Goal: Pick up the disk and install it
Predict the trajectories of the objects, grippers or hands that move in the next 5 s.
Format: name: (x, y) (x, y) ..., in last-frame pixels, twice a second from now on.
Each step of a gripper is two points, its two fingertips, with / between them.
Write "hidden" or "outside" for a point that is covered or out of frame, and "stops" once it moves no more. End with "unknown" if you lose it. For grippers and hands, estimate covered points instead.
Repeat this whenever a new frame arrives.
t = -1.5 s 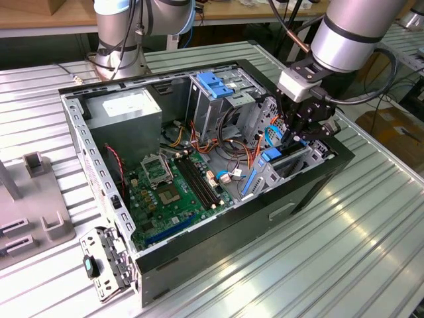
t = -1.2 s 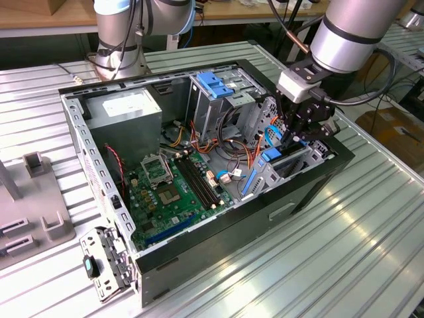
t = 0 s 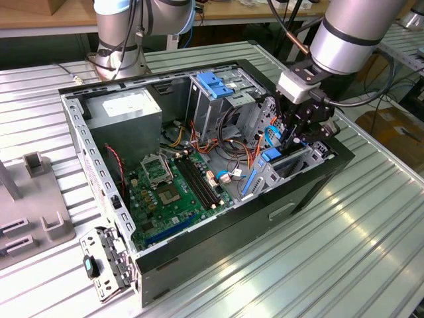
black SATA power connector: (284, 145) (285, 145) (286, 144) (287, 143) (288, 142) (289, 141) (291, 140) (293, 138) (297, 136) stops
gripper: (286, 140)/(291, 144) (286, 140)/(291, 144) (287, 138)/(292, 142) (288, 136)/(294, 141) (289, 135)/(294, 140) (290, 135)/(295, 140) (292, 134)/(297, 139) (296, 133)/(301, 137) (299, 131)/(304, 136) stops

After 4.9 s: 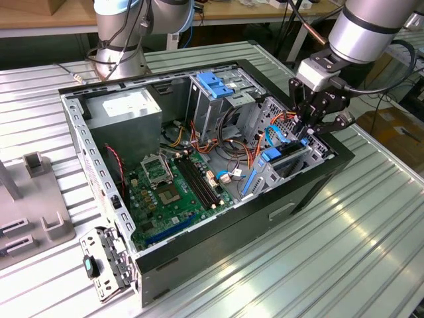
black SATA power connector: (297, 136) (298, 134) (299, 133) (300, 131) (300, 131) (300, 131) (302, 129) stops
gripper: (300, 131)/(305, 136) (300, 130)/(305, 134) (302, 127)/(307, 131) (302, 126)/(308, 131) (302, 126)/(308, 131) (303, 126)/(309, 130) stops

